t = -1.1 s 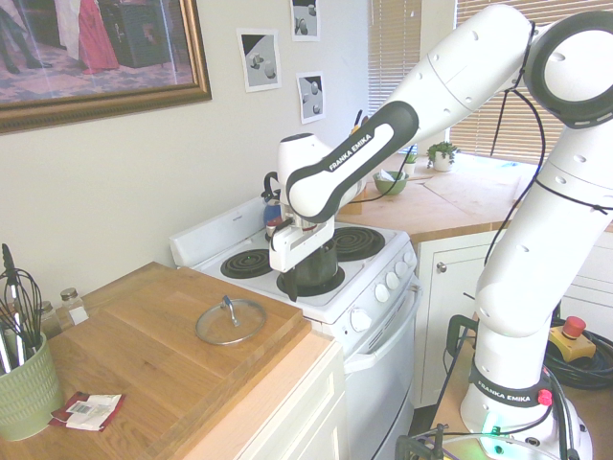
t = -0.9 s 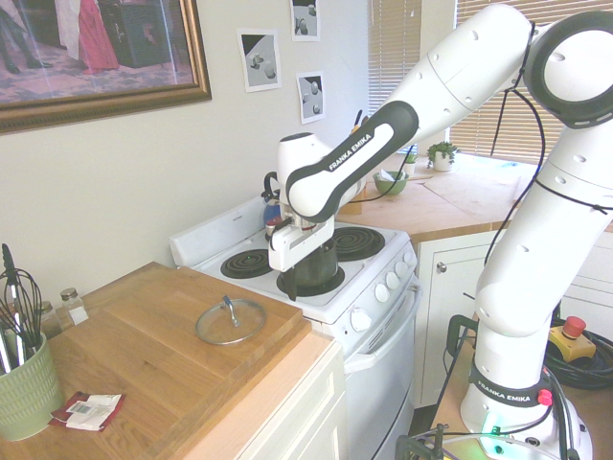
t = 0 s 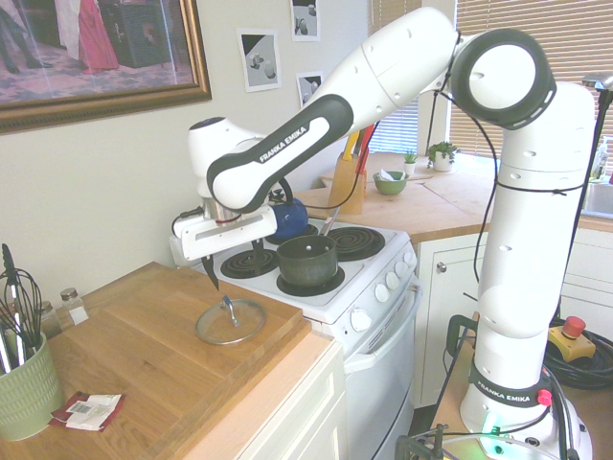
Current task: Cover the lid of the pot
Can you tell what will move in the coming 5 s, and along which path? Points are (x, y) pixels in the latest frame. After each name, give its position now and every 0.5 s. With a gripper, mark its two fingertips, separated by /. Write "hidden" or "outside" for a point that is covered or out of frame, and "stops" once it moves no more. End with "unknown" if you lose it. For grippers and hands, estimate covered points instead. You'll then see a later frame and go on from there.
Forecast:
glass pot lid: (231, 320) (231, 320) (231, 320) (231, 320) (232, 320) (230, 287) (247, 246) (281, 245) (302, 243) stops
robot gripper: (217, 290)/(261, 272) (217, 310)/(255, 295) (218, 311)/(250, 299) (224, 316)/(242, 310) (229, 314)/(236, 311) (225, 279)/(233, 277) (242, 236)/(250, 235) (276, 235)/(284, 234) (297, 233)/(305, 232) stops

